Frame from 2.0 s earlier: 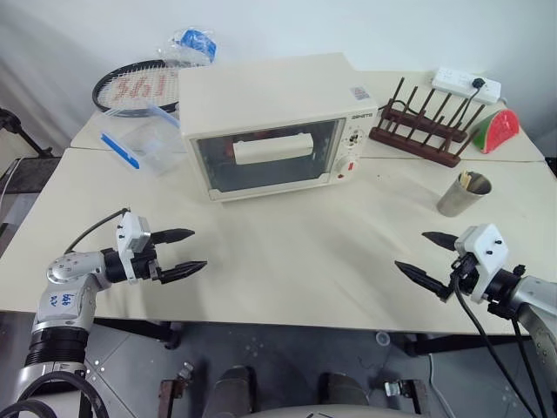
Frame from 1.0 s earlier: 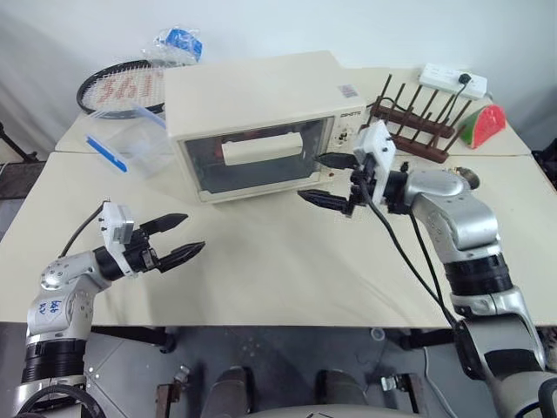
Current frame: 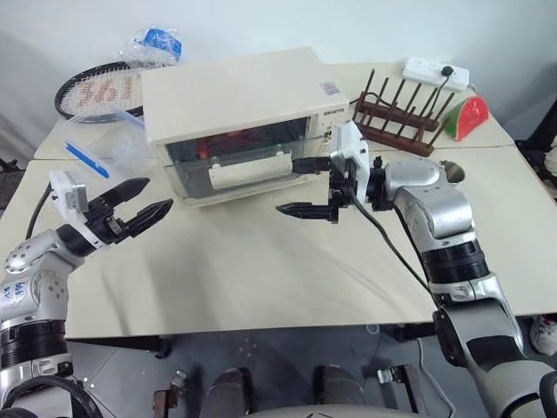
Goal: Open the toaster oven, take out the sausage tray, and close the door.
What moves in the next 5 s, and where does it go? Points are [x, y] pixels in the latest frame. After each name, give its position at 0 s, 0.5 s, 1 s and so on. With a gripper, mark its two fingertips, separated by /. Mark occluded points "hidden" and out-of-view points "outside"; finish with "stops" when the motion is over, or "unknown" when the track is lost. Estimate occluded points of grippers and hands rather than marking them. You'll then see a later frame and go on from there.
glass toaster oven door: [244, 171] [248, 185] [253, 204] [268, 220] [269, 221] [259, 224] [259, 225] stops
metal baking tray: [238, 141] [236, 141] [238, 141] [252, 138] [252, 138] [238, 141] [237, 141] [236, 141] [235, 152] [240, 167] [245, 181]
red sausage: [201, 144] [199, 145] [202, 144] [215, 141] [217, 142] [202, 144] [200, 144] [198, 145] [200, 155] [204, 172] [208, 187]
red sausage: [227, 129] [225, 130] [228, 129] [242, 126] [243, 127] [228, 129] [227, 129] [225, 130] [225, 137] [232, 152] [237, 165]
red sausage: [244, 131] [242, 131] [245, 131] [259, 129] [259, 130] [245, 131] [243, 131] [241, 131] [246, 137] [257, 154] [270, 174]
left gripper: [150, 179]/[173, 201] [162, 182]/[164, 185] [202, 182]/[205, 185] [215, 219]/[218, 222] [225, 230]/[227, 233] [210, 221]/[212, 225] [183, 223]/[185, 227] [174, 219]/[180, 222] [160, 205]/[181, 220] [159, 205]/[183, 219] [165, 203]/[186, 215]
right gripper: [284, 165]/[276, 207] [284, 187]/[274, 229] [292, 212]/[286, 254] [337, 253]/[338, 296] [306, 166]/[292, 215] [252, 146]/[249, 165] [250, 140]/[249, 159] [255, 150]/[254, 154] [259, 161]/[258, 165] [266, 180]/[264, 183] [271, 196]/[270, 199]

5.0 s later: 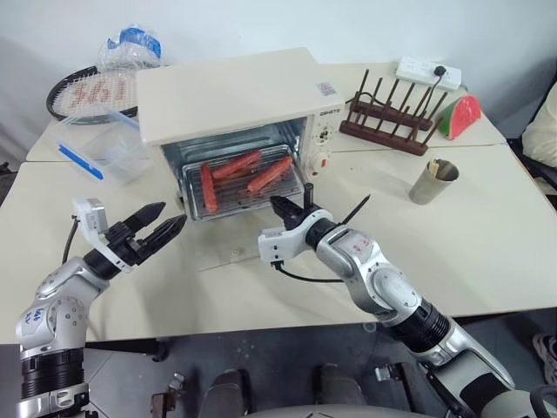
metal baking tray: [245, 181] [246, 185] [252, 201] [254, 205] [251, 213] [250, 212] [251, 218] [250, 230] [247, 242] [238, 242] [202, 259]
red sausage: [208, 187] [205, 192] [199, 212] [199, 216] [208, 222] [207, 223] [210, 229] [214, 238] [216, 247] [207, 251] [180, 274]
red sausage: [237, 165] [239, 165] [246, 182] [246, 186] [241, 192] [241, 191] [240, 198] [242, 209] [244, 221] [232, 221] [192, 240]
red sausage: [270, 174] [271, 181] [276, 199] [276, 203] [272, 210] [273, 208] [273, 214] [273, 227] [273, 241] [273, 250] [245, 253]
left gripper: [165, 203]/[186, 215] [168, 206]/[188, 218] [171, 210]/[190, 220] [183, 221]/[190, 227] [198, 226]/[202, 233] [198, 218]/[200, 224] [202, 222]/[203, 227] [205, 230]/[205, 234] [205, 237]/[205, 240] [195, 244]/[196, 247] [164, 274]/[165, 278]
right gripper: [271, 196]/[270, 199] [270, 204]/[269, 207] [276, 221]/[275, 225] [277, 227]/[276, 230] [275, 234]/[274, 238] [276, 234]/[275, 237] [277, 238]/[276, 242] [279, 243]/[281, 259] [282, 242]/[286, 277] [318, 213]/[319, 266] [367, 205]/[365, 246]

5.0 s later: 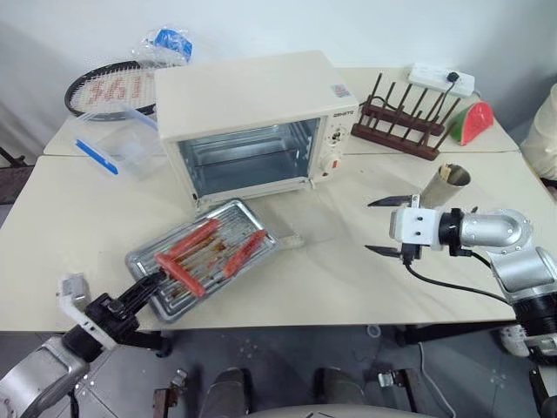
glass toaster oven door: [265, 223] [264, 224] [262, 225] [262, 225] [259, 216] [249, 172] [248, 161] [254, 160] [261, 160] [268, 160] [271, 160]
metal baking tray: [202, 259] [154, 269] [131, 280] [102, 282] [99, 289] [113, 292] [157, 282] [216, 265] [258, 256] [275, 255] [286, 255]
red sausage: [180, 274] [139, 288] [119, 302] [92, 308] [91, 314] [104, 316] [151, 297] [214, 266] [254, 255] [272, 254] [284, 253]
red sausage: [192, 240] [157, 253] [154, 270] [136, 274] [135, 278] [146, 282] [191, 274] [252, 261] [290, 260] [306, 265] [316, 268]
red sausage: [245, 253] [205, 252] [187, 257] [162, 258] [159, 261] [169, 265] [208, 266] [261, 266] [296, 269] [310, 275] [319, 280]
left gripper: [164, 274]/[165, 278] [118, 291]/[121, 293] [97, 308]/[101, 311] [70, 319]/[74, 321] [69, 326]/[73, 328] [83, 326]/[87, 328] [123, 305]/[127, 308] [176, 273]/[179, 276] [218, 252]/[219, 256] [241, 242]/[241, 246] [257, 232]/[256, 238]
right gripper: [367, 205]/[365, 246] [358, 226]/[357, 239] [342, 231]/[342, 233] [330, 234]/[330, 238] [327, 213]/[328, 216] [316, 164]/[316, 168] [317, 170]/[317, 174] [325, 208]/[325, 211] [340, 225]/[340, 228] [356, 225]/[356, 229] [370, 226]/[370, 230]

